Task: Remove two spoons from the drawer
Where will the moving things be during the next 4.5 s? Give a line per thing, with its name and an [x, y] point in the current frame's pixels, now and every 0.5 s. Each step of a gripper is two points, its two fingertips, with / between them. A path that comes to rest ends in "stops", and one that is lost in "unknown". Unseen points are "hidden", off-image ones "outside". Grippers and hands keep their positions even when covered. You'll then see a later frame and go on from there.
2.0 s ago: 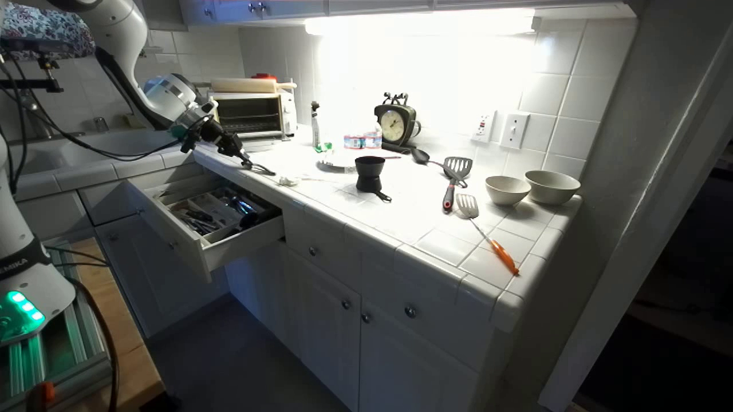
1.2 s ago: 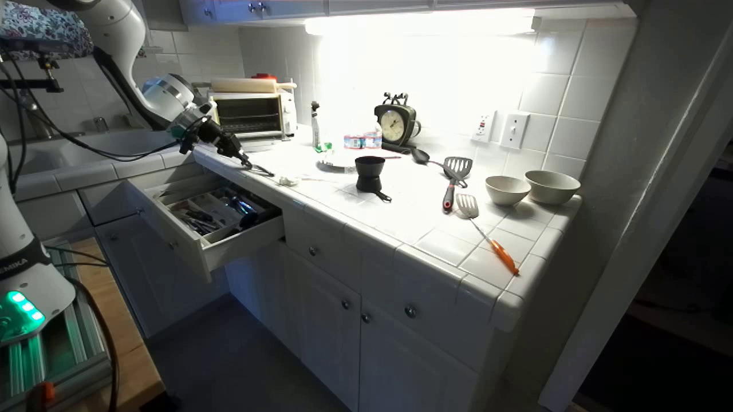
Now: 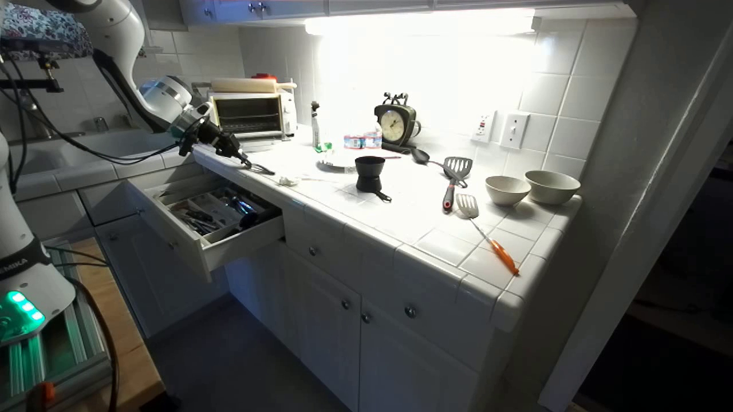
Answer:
gripper: [247, 158]/[246, 158] [247, 158]/[246, 159] [248, 156]/[244, 161] [248, 156]/[243, 161] [248, 152]/[241, 160] [248, 151]/[241, 160] [248, 147]/[240, 156] [246, 141]/[238, 149] [237, 143]/[225, 146] [228, 152]/[214, 152]

